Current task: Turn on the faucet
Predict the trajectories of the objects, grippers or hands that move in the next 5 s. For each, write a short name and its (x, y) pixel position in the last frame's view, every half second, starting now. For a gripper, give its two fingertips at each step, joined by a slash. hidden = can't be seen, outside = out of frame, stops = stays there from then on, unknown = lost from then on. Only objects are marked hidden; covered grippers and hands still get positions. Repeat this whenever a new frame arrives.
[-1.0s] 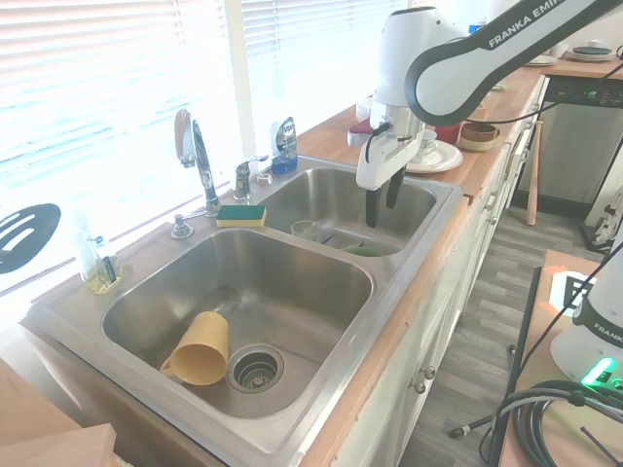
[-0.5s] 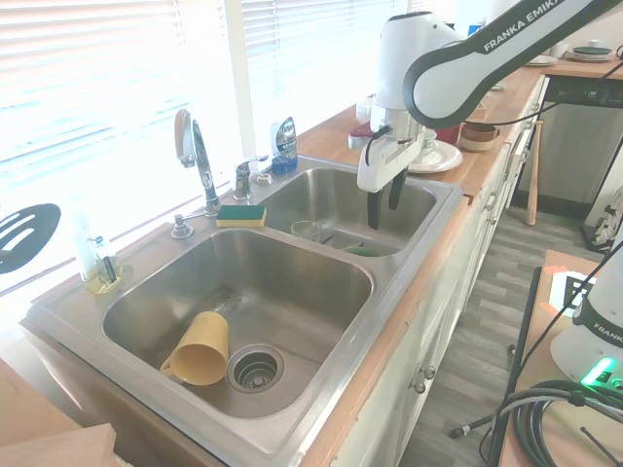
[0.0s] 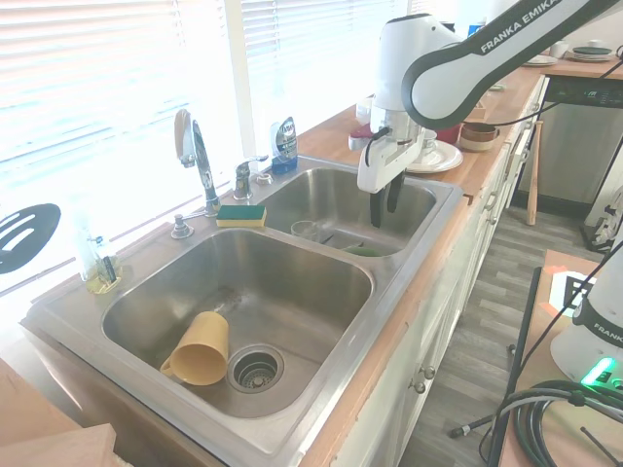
chrome faucet handle: (248, 165) (248, 165) (248, 165) (248, 165) (248, 165) (240, 161) stops
gripper: (394, 211)/(379, 227) (386, 214)/(378, 222) (339, 197)/(337, 198) (292, 181)/(292, 181) (269, 182)/(269, 182) (251, 172)/(251, 172) (236, 156)/(236, 156) (243, 158)/(243, 158) (289, 202)/(289, 202) (345, 212)/(345, 212) (393, 217)/(393, 217)

